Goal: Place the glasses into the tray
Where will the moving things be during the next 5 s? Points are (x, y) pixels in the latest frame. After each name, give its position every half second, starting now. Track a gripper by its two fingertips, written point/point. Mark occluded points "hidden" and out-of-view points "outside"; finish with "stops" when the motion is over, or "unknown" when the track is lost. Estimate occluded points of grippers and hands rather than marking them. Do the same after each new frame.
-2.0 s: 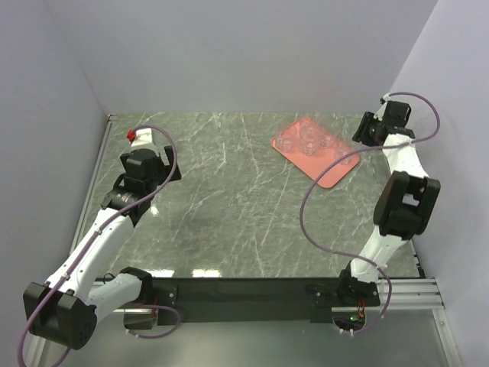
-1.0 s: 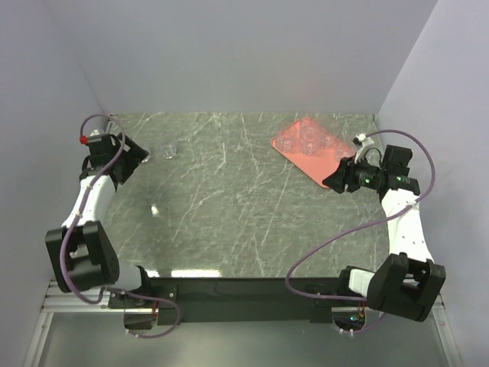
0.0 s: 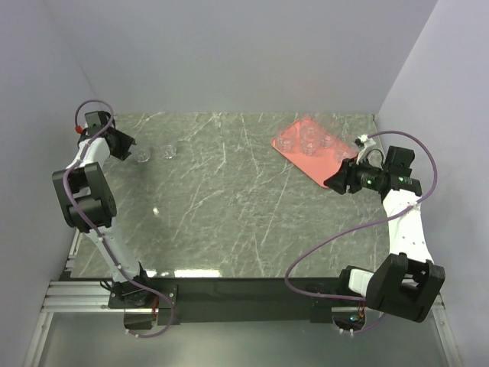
clear glass: (142, 153) (143, 160) (144, 168) (198, 188) (253, 200) (286, 205) (288, 203) (287, 205) (291, 204) (306, 175) (307, 161)
robot's left gripper: (131, 153)/(135, 144) (132, 153)/(132, 153) (131, 171)/(131, 171) (178, 186)/(178, 186) (239, 200)/(239, 199) (271, 202)/(271, 202) (273, 204)/(273, 204) (272, 204)/(272, 204) (267, 202)/(281, 197) (238, 194)/(262, 187) (204, 192)/(228, 184)
robot's right gripper: (325, 182)/(333, 178) (326, 181)/(334, 178) (325, 183)/(333, 179) (307, 192)/(313, 187) (283, 193)/(290, 184) (281, 194)/(290, 188) (289, 191)/(294, 188) (291, 192)/(291, 192) (298, 190)/(298, 190) (317, 168)/(317, 168) (320, 156)/(320, 156)

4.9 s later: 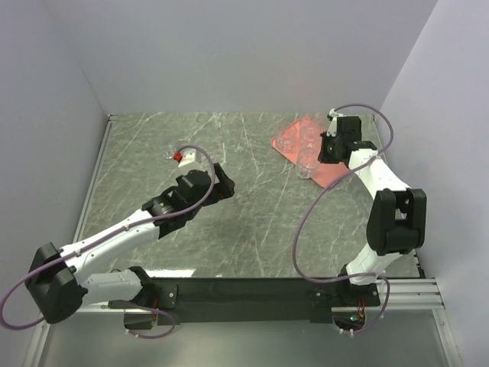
clear glass: (167, 147) (167, 147) (167, 147) (167, 147) (167, 147) (167, 147) (166, 146) (166, 144) (185, 150) (223, 168) (250, 181)
robot's left gripper: (209, 190)/(233, 182) (186, 197)/(210, 188) (168, 198)/(190, 185) (155, 187)/(173, 169) (147, 176)/(161, 156) (149, 153)/(158, 138) (151, 147)/(158, 137) (156, 148)/(157, 147) (170, 154)/(170, 154) (212, 170)/(212, 170) (246, 187)/(246, 187)
robot's right gripper: (320, 158)/(320, 158) (322, 151)/(322, 151) (318, 150)/(320, 150) (312, 148)/(326, 148) (304, 171)/(316, 165) (301, 182)/(312, 173) (301, 184)/(310, 175) (300, 184)/(310, 175) (303, 183)/(313, 174) (301, 186)/(311, 177) (290, 193)/(299, 182)

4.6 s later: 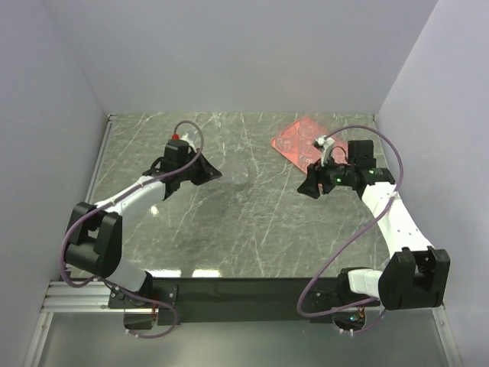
clear glass: (234, 174) (256, 184) (278, 195) (287, 197) (288, 196) (293, 198) (312, 188) (330, 173) (331, 170) stops
robot's left gripper: (220, 174)/(221, 174) (252, 191)/(253, 190) (269, 196)/(270, 196) (272, 198)/(272, 197) (274, 197)/(275, 196) (265, 197)/(282, 192) (227, 183)/(251, 179) (167, 169)/(196, 165) (142, 177)/(173, 173) (139, 177)/(170, 172) (139, 177)/(169, 171)
robot's right gripper: (297, 190)/(307, 181) (289, 192)/(298, 181) (283, 188)/(296, 179) (284, 187)/(295, 181) (292, 185)/(292, 185) (301, 185)/(301, 185) (326, 176)/(326, 176) (344, 171)/(344, 171) (345, 165)/(345, 165) (346, 164)/(346, 164) (340, 164)/(350, 165)

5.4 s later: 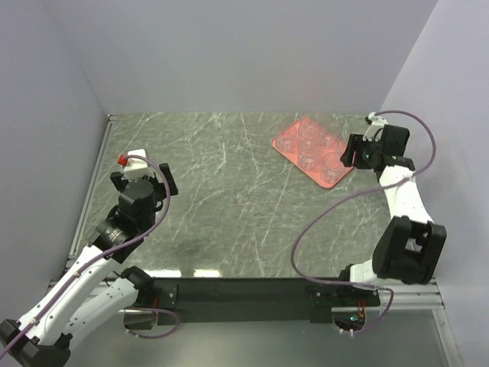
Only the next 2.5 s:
robot's left gripper: (138, 178)/(168, 172) (137, 178)/(168, 172) (130, 178)/(159, 168) (125, 179)/(153, 169) stops
robot's right gripper: (342, 158)/(356, 159) (343, 165)/(363, 163) (366, 169)/(396, 176) (376, 174)/(405, 185) (375, 179)/(403, 191) (379, 179)/(407, 192)

